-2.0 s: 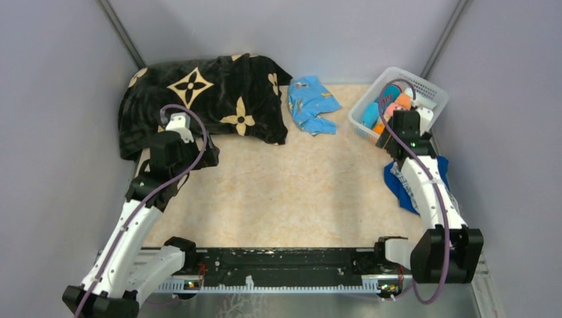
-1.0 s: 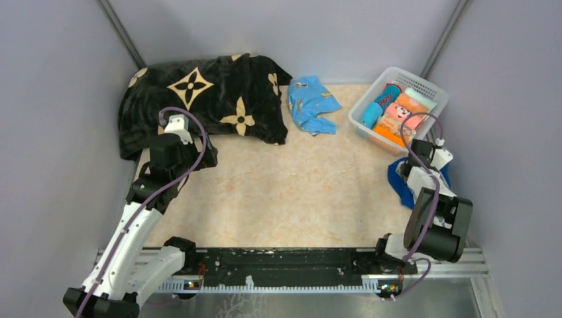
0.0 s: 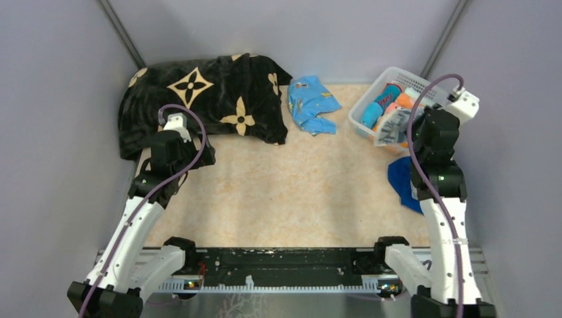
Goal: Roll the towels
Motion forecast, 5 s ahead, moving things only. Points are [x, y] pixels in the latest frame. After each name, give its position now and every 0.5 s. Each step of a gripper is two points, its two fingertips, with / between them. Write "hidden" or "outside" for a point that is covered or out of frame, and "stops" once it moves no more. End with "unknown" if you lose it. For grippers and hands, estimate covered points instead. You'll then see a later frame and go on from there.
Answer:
blue and white patterned towel: [414, 148] [332, 162] [273, 171] [268, 170] [268, 170] [268, 170] [267, 170] [262, 170] [269, 166] stops
robot's left gripper: [187, 153]/[212, 149] [186, 153]/[211, 148] [185, 153]/[210, 149] [203, 168]/[225, 160] [210, 189]/[226, 181] [210, 193]/[221, 189] [217, 190]/[217, 190] [214, 185]/[214, 185] [203, 178]/[203, 178] [207, 178]/[207, 178] [208, 174]/[208, 174]
robot's right gripper: [420, 118]/[420, 118] [298, 111]/[298, 111] [259, 150]/[271, 145] [309, 180]/[321, 176] [310, 187]/[321, 183] [308, 190]/[319, 185] [307, 192]/[318, 187] [311, 194]/[317, 191] [321, 150]/[322, 150] [323, 140]/[334, 138] [308, 166]/[320, 168]

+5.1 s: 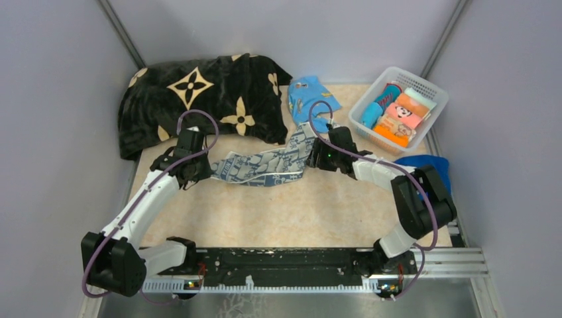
blue and white patterned towel: [271, 162] [271, 162] [277, 150] [273, 159] [271, 163] [271, 163] [267, 159] [265, 168] [267, 190] [273, 186] [277, 182]
robot's left gripper: [208, 173]/[208, 173] [205, 170]/[205, 170] [201, 160]/[201, 160] [204, 166]/[204, 166] [203, 165]/[203, 165] [202, 165]/[202, 165] [199, 163]/[199, 163] [176, 146]/[176, 146] [175, 172]/[176, 171] [206, 166]/[206, 166] [213, 153]/[213, 153]
robot's right gripper: [306, 163]/[317, 165] [309, 164]/[309, 164] [313, 124]/[323, 123] [328, 170]/[337, 169] [323, 171]/[331, 170] [322, 174]/[328, 173] [332, 173]/[333, 173] [350, 146]/[350, 146] [357, 168]/[357, 168] [346, 160]/[346, 160] [346, 145]/[346, 145]

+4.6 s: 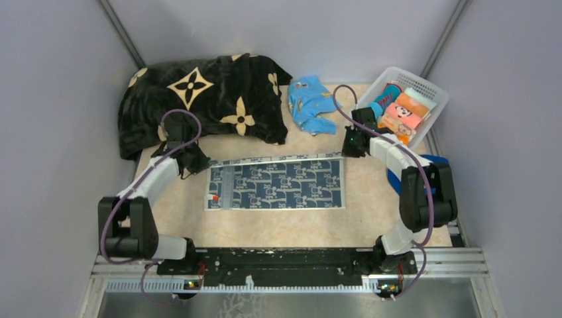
robot's left gripper: [208, 165]/[208, 165] [212, 154]/[212, 154] [210, 176]/[210, 176] [210, 196]/[210, 196] [212, 204]/[212, 204] [206, 208]/[215, 197] [203, 184]/[214, 172] [215, 185]/[222, 177] [211, 187]/[221, 175] [200, 170]/[215, 157] [198, 169]/[216, 158]
robot's right gripper: [344, 154]/[345, 154] [345, 148]/[346, 148] [351, 171]/[351, 171] [351, 190]/[351, 190] [351, 192]/[351, 192] [348, 190]/[356, 193] [337, 166]/[347, 168] [327, 161]/[335, 164] [337, 166]/[346, 169] [336, 166]/[345, 168] [334, 167]/[340, 168]

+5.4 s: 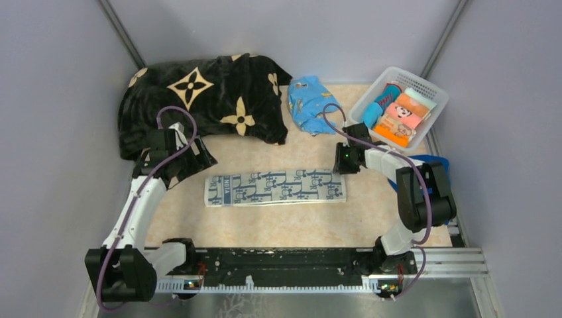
blue and white patterned towel: [276, 188] [276, 188] [276, 188] [276, 188] [283, 185] [307, 178] [294, 181] [284, 182] [280, 182] stops
robot's left gripper: [197, 170]/[216, 161] [192, 167]/[213, 159] [192, 166]/[212, 158] [191, 166]/[212, 158] [191, 166]/[211, 158] [191, 166]/[212, 159] [200, 169]/[219, 161] [223, 190]/[236, 180] [240, 194]/[246, 190] stops
robot's right gripper: [334, 172]/[340, 172] [340, 174]/[349, 174] [340, 187]/[348, 186] [341, 188]/[341, 188] [351, 182]/[352, 182] [369, 163]/[370, 163] [311, 170]/[311, 170] [274, 179]/[274, 179] [257, 177]/[258, 177] [252, 186]/[253, 186] [249, 182]/[250, 182]

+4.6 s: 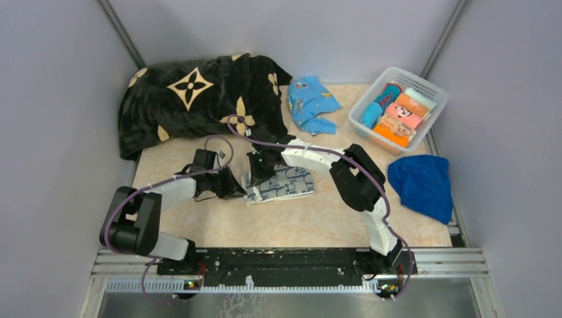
blue and white patterned towel: [278, 184] [277, 184] [277, 184] [277, 184] [277, 184] [276, 184] [276, 184] [275, 184] [268, 186] [262, 188] [267, 188]
robot's left gripper: [245, 194]/[246, 193] [241, 194]/[244, 192] [230, 192]/[240, 187] [251, 179]/[259, 176] [247, 199]/[252, 197] [248, 177]/[257, 172] [241, 184]/[248, 179] [243, 180]/[250, 174] [242, 165]/[256, 159] [220, 180]/[238, 173] [223, 187]/[234, 182]
robot's right gripper: [252, 186]/[252, 186] [248, 182]/[250, 181] [259, 183]/[267, 181] [288, 175]/[295, 176] [299, 184]/[304, 187] [291, 160]/[296, 162] [290, 164]/[295, 167] [295, 170]/[301, 172] [288, 211]/[295, 210] [287, 183]/[295, 181] [293, 189]/[295, 188]

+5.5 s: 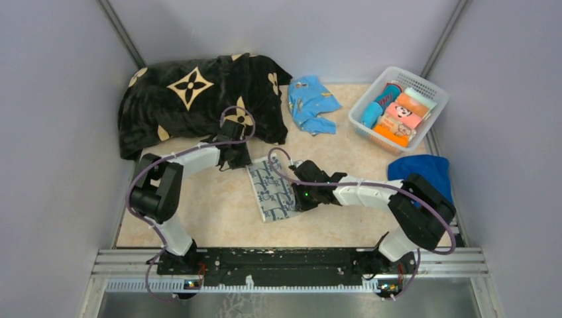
robot's left gripper: [244, 166]/[251, 164] [255, 155]/[268, 154] [249, 162]/[264, 160] [263, 156]/[272, 154] [256, 150]/[272, 147] [234, 175]/[253, 170] [224, 199]/[242, 190] [224, 207]/[242, 195] [230, 215]/[246, 200] [240, 216]/[249, 204] [242, 209]/[247, 203]
robot's right gripper: [296, 209]/[298, 209] [295, 203]/[301, 201] [282, 164]/[287, 162] [290, 159]/[294, 159] [289, 158]/[297, 156] [280, 204]/[287, 194] [281, 218]/[285, 207] [280, 213]/[282, 208] [269, 216]/[270, 215] [263, 218]/[265, 217] [264, 218]/[265, 217]

